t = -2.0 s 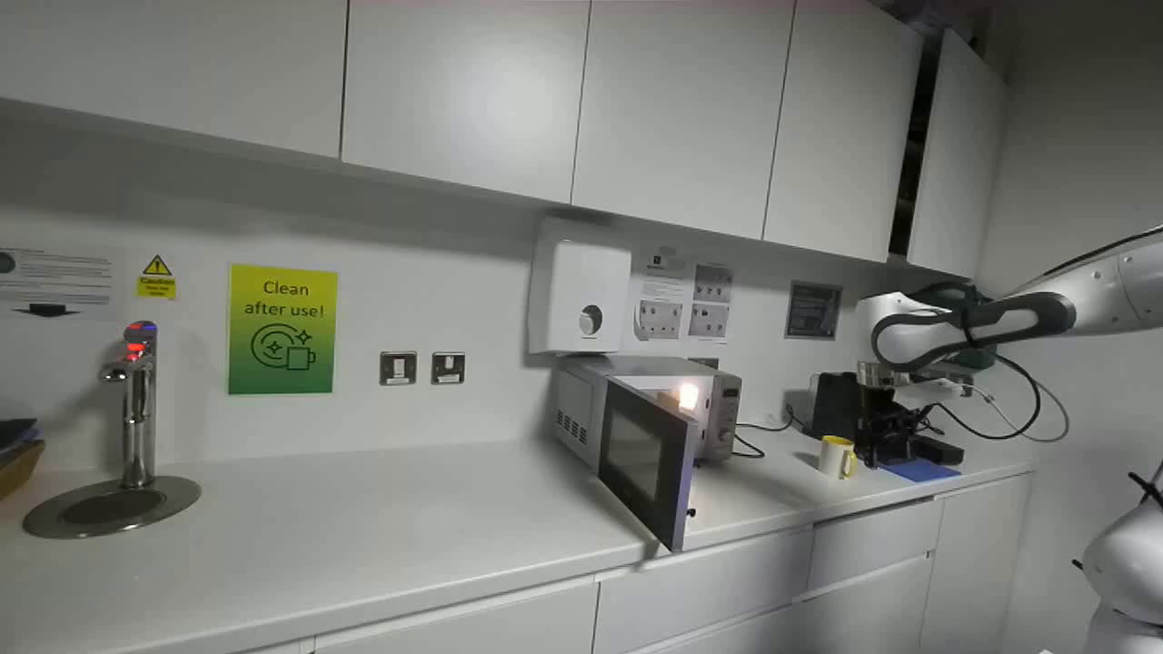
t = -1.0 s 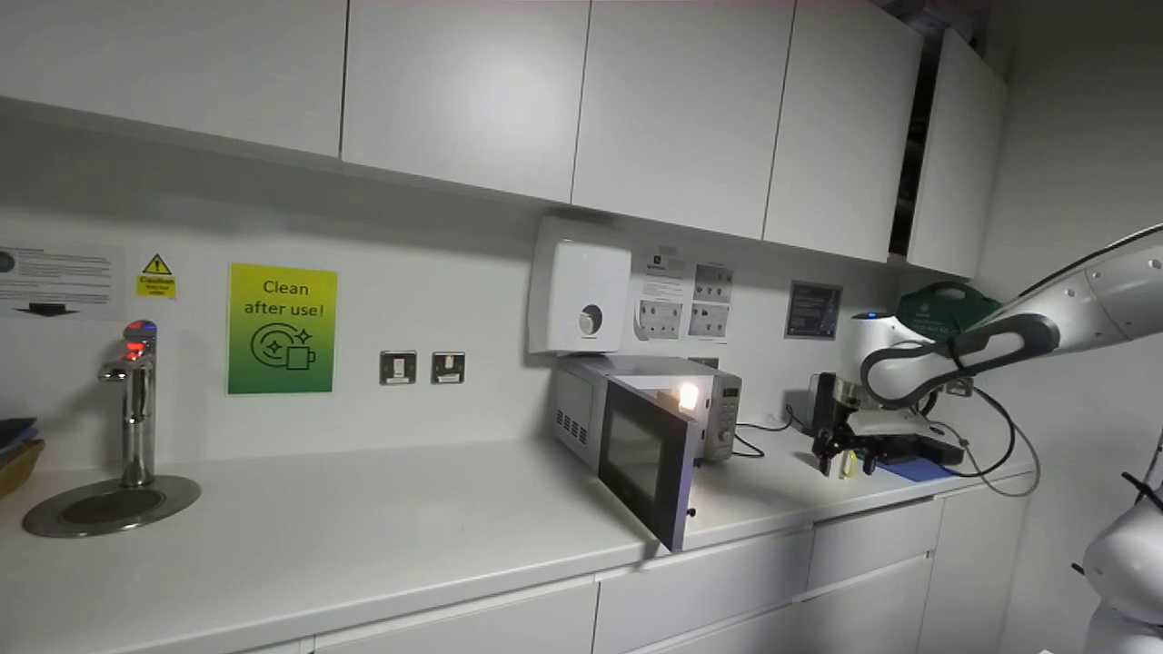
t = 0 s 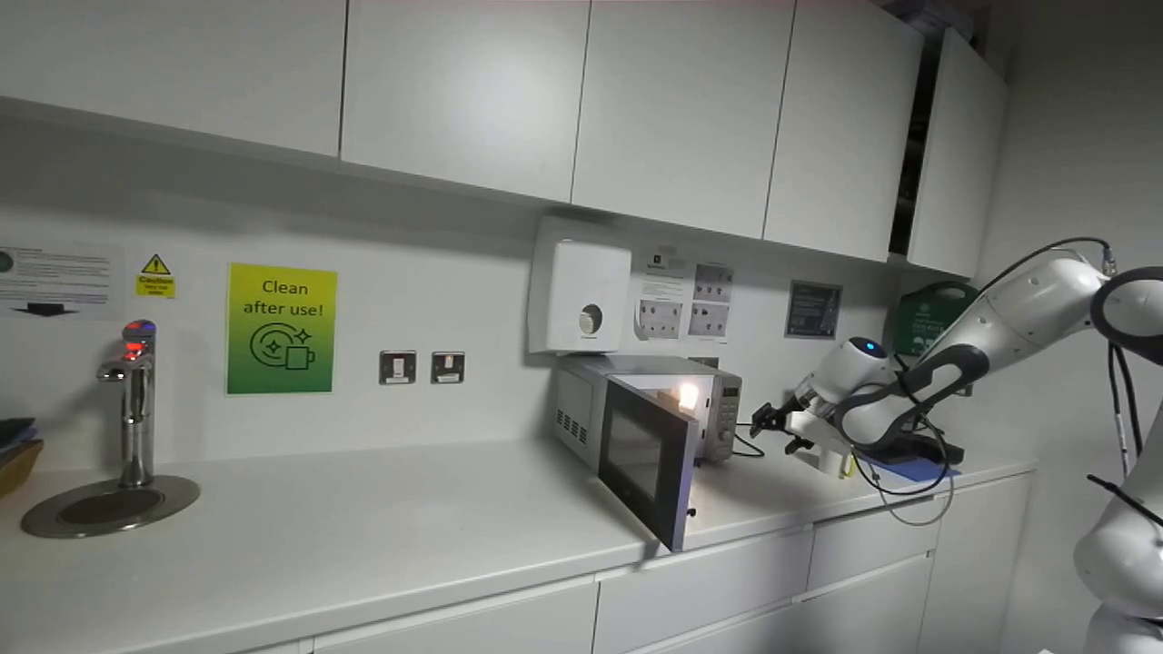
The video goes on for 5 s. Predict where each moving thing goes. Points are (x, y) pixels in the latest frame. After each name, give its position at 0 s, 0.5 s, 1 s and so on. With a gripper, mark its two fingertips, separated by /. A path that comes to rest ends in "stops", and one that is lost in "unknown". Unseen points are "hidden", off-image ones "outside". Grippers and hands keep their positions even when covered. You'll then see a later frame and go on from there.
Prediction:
gripper: (784, 450)/(752, 435) (782, 450)/(750, 435) (774, 455)/(743, 441) (738, 456)/(710, 439) (709, 443)/(684, 426) (697, 443)/(673, 422) (689, 444)/(666, 422) (688, 444)/(666, 422) (688, 445)/(666, 423) (689, 445)/(667, 422) (685, 440)/(666, 414)

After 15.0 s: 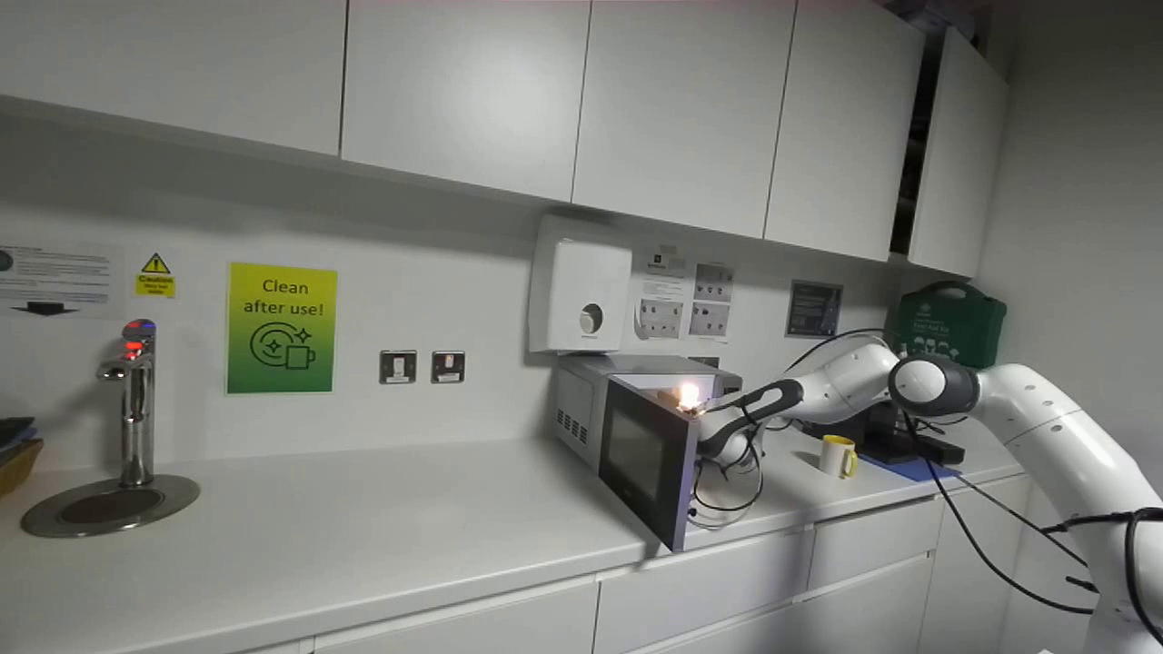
gripper: (652, 439)/(648, 429) (650, 439)/(646, 429) (649, 436)/(649, 435) (648, 436)/(647, 435) (642, 436)/(641, 436) (653, 435)/(652, 434) (662, 434)/(662, 434) (667, 435)/(667, 435) stops

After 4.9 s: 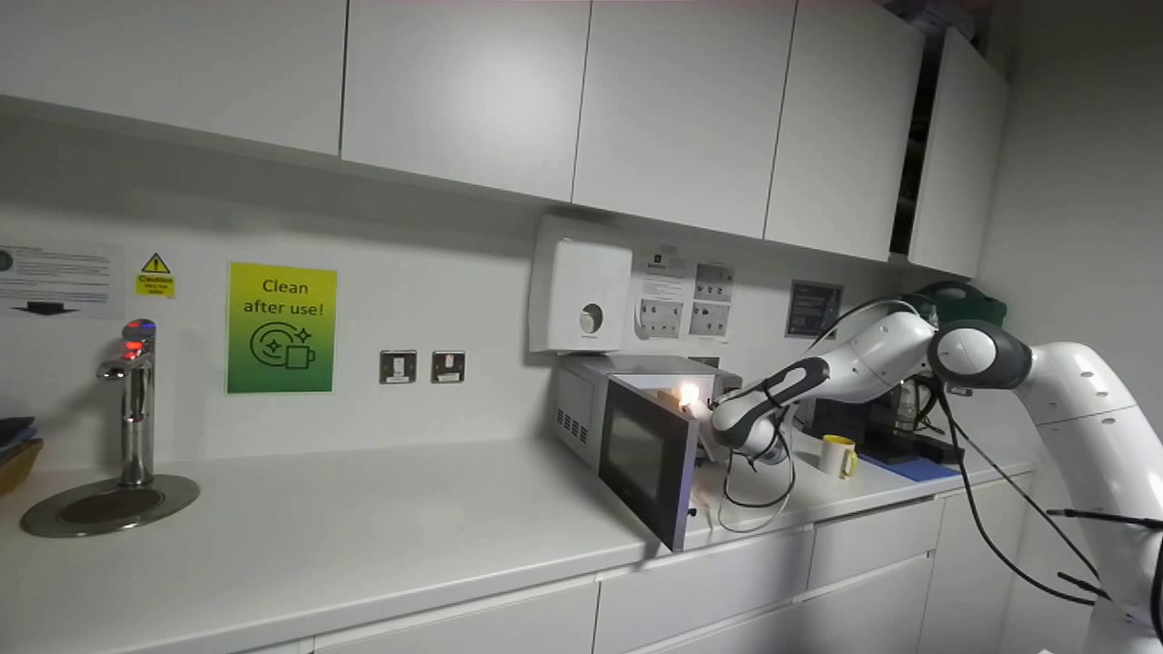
gripper: (673, 435)/(673, 434) (673, 440)/(673, 440) (671, 440)/(671, 439) (668, 435)/(668, 434) (674, 436)/(674, 435) (676, 425)/(675, 425) (677, 414)/(676, 414) (689, 425)/(689, 424) (700, 434)/(699, 433) (705, 427)/(704, 427) (707, 424)/(707, 424)

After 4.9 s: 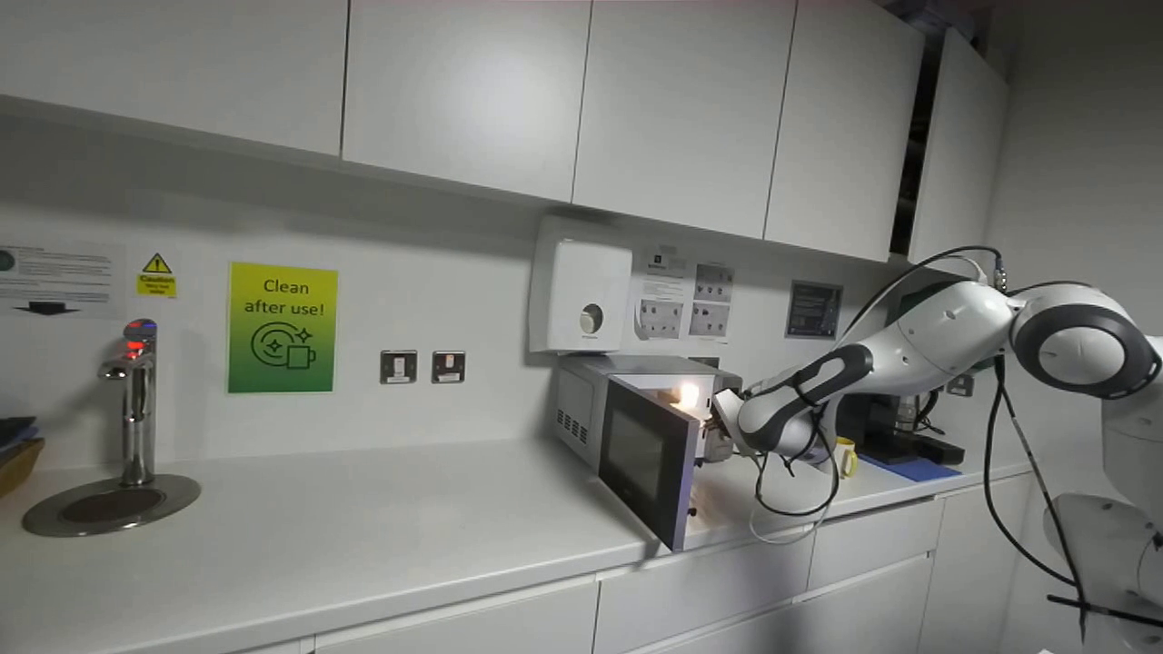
white bowl: (683, 420) (683, 421) (685, 425) (690, 428) (699, 428) (711, 430) (724, 430) (732, 431) (737, 435) (741, 439) (763, 447)
gripper: (707, 424)/(707, 424) (708, 424)/(707, 424) (709, 435)/(708, 434) (712, 437)/(711, 436) (723, 435)/(723, 434) (738, 439)/(738, 438) (754, 441)/(754, 440) (769, 444)/(769, 443) (769, 446)/(769, 445) (774, 456)/(774, 455) (800, 464)/(800, 463)

